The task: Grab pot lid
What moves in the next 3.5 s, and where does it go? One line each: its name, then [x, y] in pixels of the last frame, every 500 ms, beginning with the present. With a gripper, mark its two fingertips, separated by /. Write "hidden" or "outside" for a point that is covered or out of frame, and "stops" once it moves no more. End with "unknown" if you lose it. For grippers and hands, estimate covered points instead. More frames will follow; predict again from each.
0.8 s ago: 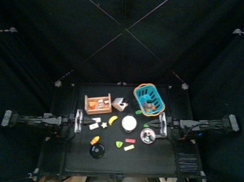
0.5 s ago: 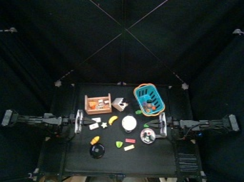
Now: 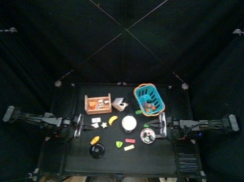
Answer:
robot's left gripper: [95, 129]/[95, 129] [96, 139]/[96, 139] [96, 141]/[94, 149] [98, 143]/[94, 151] [98, 148]/[93, 156] [100, 148]/[95, 156] stops

